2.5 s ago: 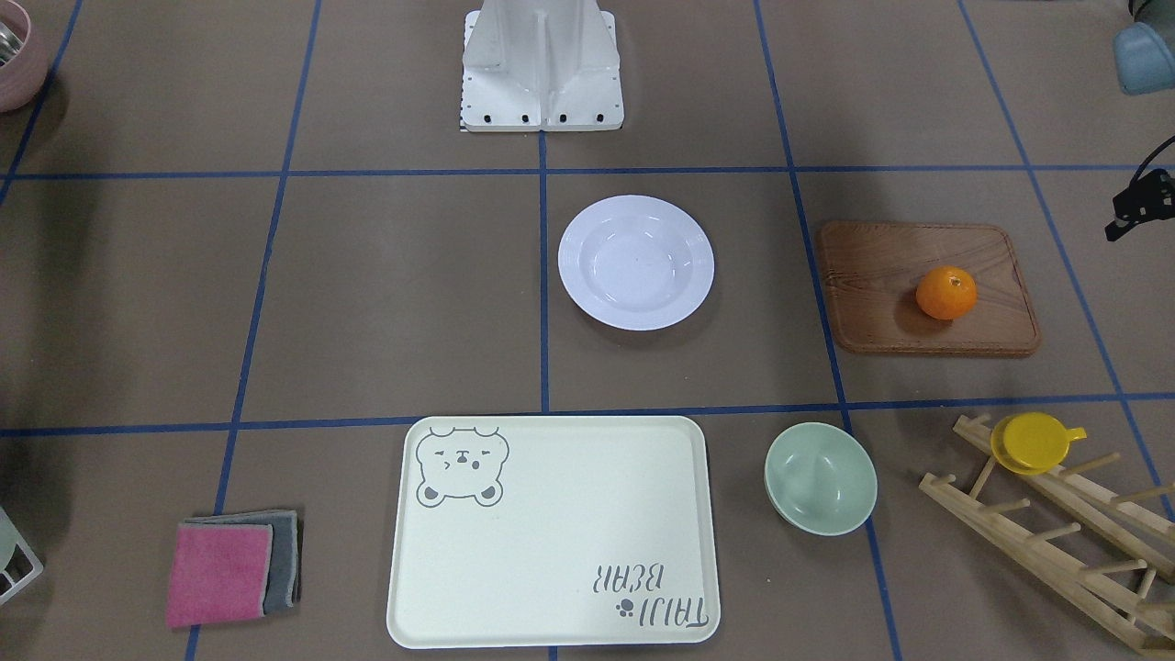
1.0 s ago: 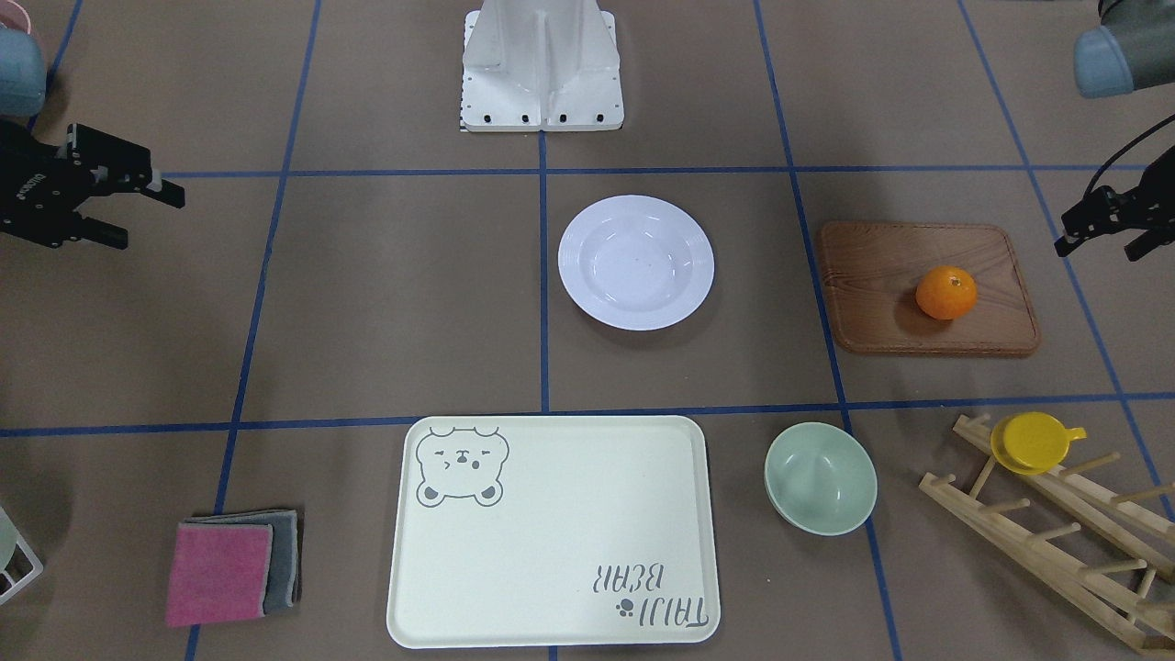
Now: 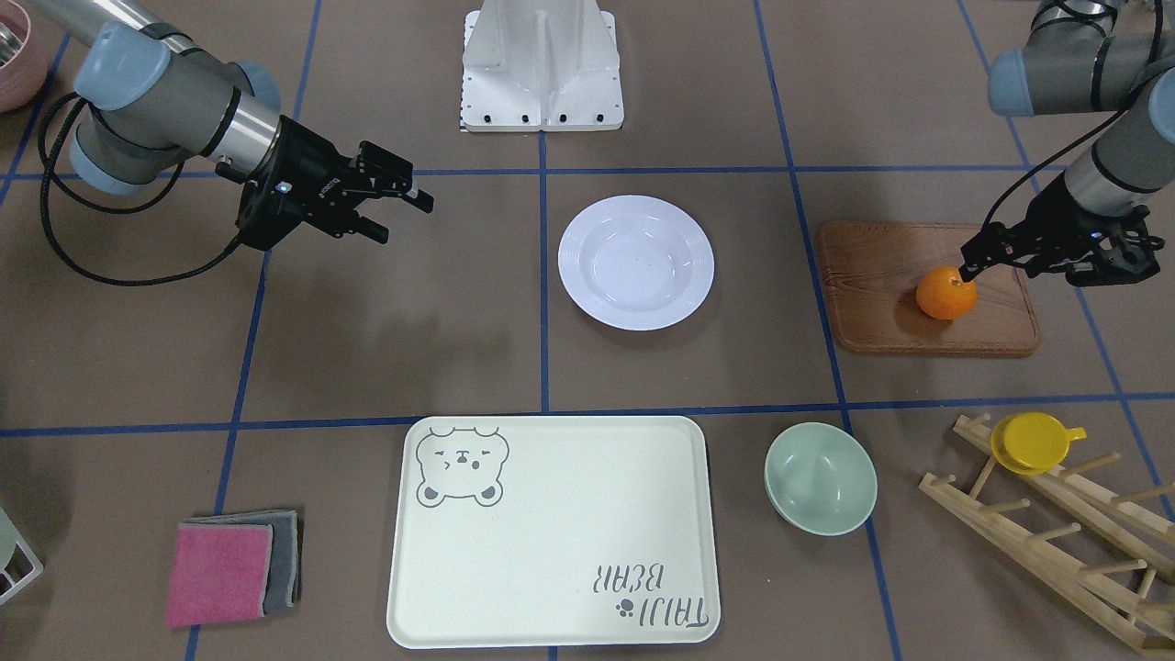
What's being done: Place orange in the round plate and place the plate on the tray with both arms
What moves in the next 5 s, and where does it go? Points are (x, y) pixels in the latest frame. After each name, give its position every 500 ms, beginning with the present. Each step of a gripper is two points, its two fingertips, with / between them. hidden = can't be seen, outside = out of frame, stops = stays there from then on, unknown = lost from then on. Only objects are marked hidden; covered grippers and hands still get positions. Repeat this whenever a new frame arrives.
orange: (946, 292) (946, 292) (946, 292) (946, 292) (932, 288) (910, 283) (797, 278) (721, 258) (662, 244) (655, 262) (655, 263)
robot's left gripper: (1026, 272)/(966, 275) (1004, 289)/(945, 293) (984, 303)/(928, 308) (973, 298)/(919, 304) (960, 297)/(914, 301) (929, 288)/(884, 294) (816, 278)/(772, 288) (720, 255)/(674, 265) (688, 244)/(642, 252) stops
robot's right gripper: (431, 209)/(388, 239) (458, 199)/(417, 229) (466, 197)/(425, 227) (468, 195)/(427, 226) (476, 194)/(437, 223) (520, 213)/(481, 240) (562, 234)/(521, 262) (581, 240)/(542, 267) (585, 236)/(546, 263) (592, 234)/(554, 260) (605, 233)/(570, 256)

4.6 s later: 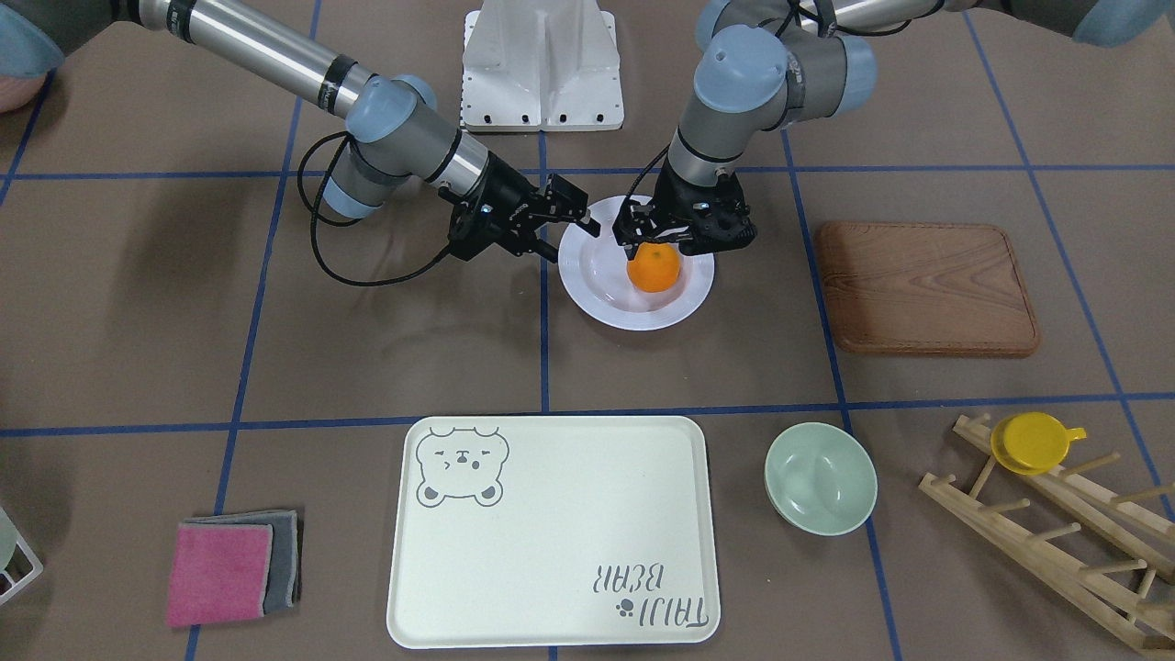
orange: (654, 266) (658, 262) (681, 267) (707, 293) (694, 347) (647, 425) (599, 504) (579, 510) (573, 475) (573, 479) (575, 490)
round white plate: (635, 263) (647, 262) (666, 263) (684, 285) (668, 335) (623, 410) (578, 485) (556, 508) (548, 502) stops
robot's left gripper: (692, 246)/(634, 254) (701, 244)/(643, 251) (773, 239)/(712, 241) (867, 242)/(802, 237) (952, 253)/(883, 242) (978, 256)/(907, 244) (979, 256)/(909, 244) (981, 256)/(911, 244) (988, 257)/(917, 245) (1007, 264)/(936, 252) (1067, 260)/(993, 248)
robot's right gripper: (598, 233)/(559, 259) (605, 235)/(576, 254) (606, 231)/(603, 234) (621, 236)/(620, 237) (607, 303)/(606, 304) (556, 406)/(555, 407) (540, 434)/(538, 434) (539, 440)/(522, 436) (521, 401)/(464, 396) (378, 335)/(300, 342) (108, 351)/(4, 364)

